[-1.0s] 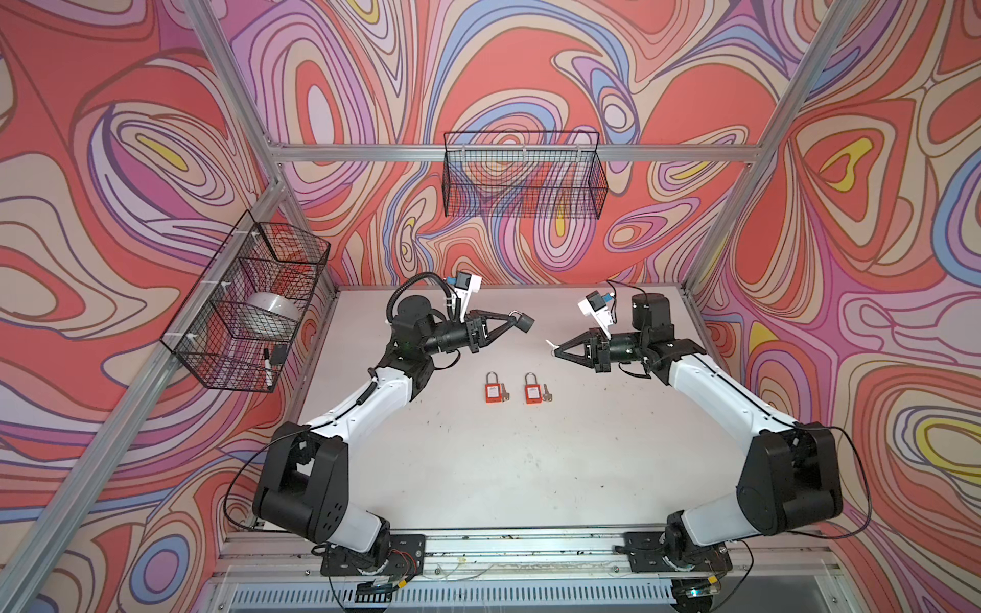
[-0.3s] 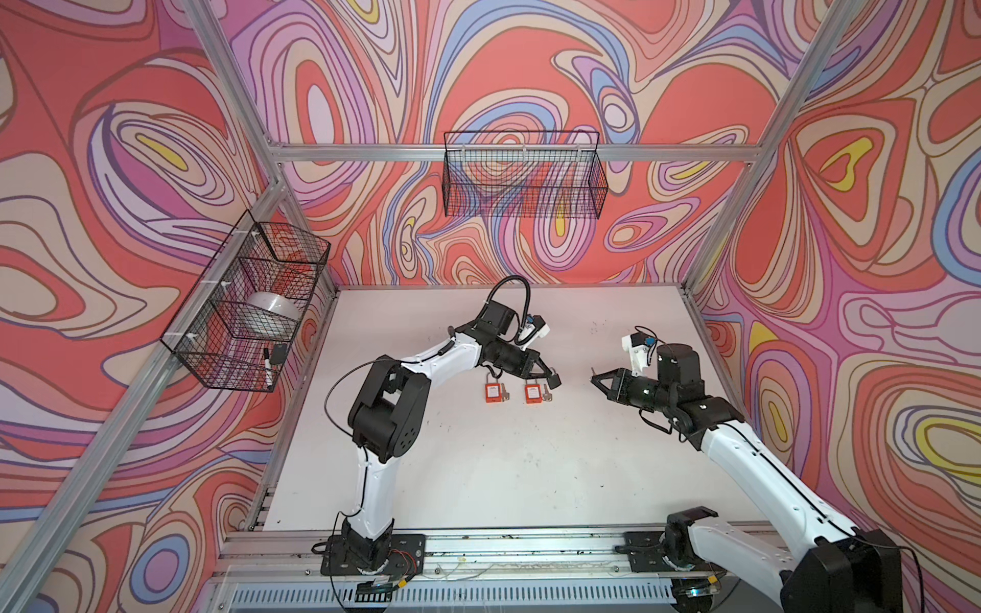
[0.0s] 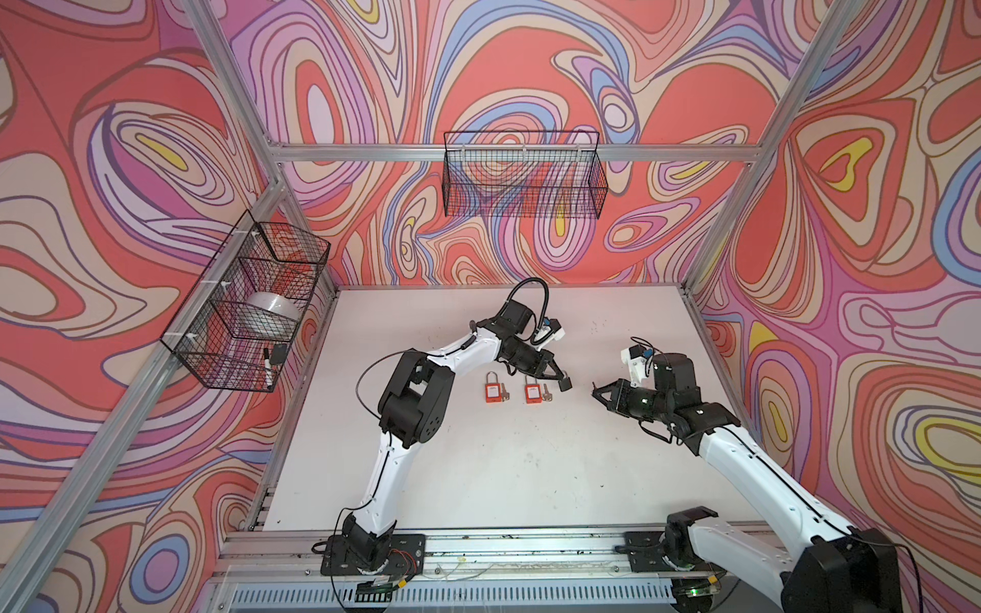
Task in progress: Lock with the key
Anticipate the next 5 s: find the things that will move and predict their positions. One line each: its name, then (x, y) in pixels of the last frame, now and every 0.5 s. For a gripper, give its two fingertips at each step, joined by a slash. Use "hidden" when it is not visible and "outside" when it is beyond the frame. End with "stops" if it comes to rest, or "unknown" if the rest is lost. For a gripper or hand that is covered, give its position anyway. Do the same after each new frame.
robot's left gripper: (562, 378)/(562, 378) (566, 385)/(567, 385) (565, 390)/(566, 390) (562, 389)/(567, 390) (562, 385)/(568, 387) (552, 363)/(560, 366) (538, 362)/(548, 365) (535, 362)/(545, 366) (509, 346)/(534, 355) (423, 338)/(461, 344) (378, 370)/(418, 371)
robot's right gripper: (594, 393)/(594, 393) (590, 401)/(590, 401) (587, 403)/(587, 403) (586, 403)/(586, 403) (585, 404)/(585, 404) (581, 406)/(581, 406) (580, 400)/(580, 400) (577, 400)/(583, 402) (582, 381)/(611, 387) (617, 358)/(654, 363) (636, 360)/(673, 369)

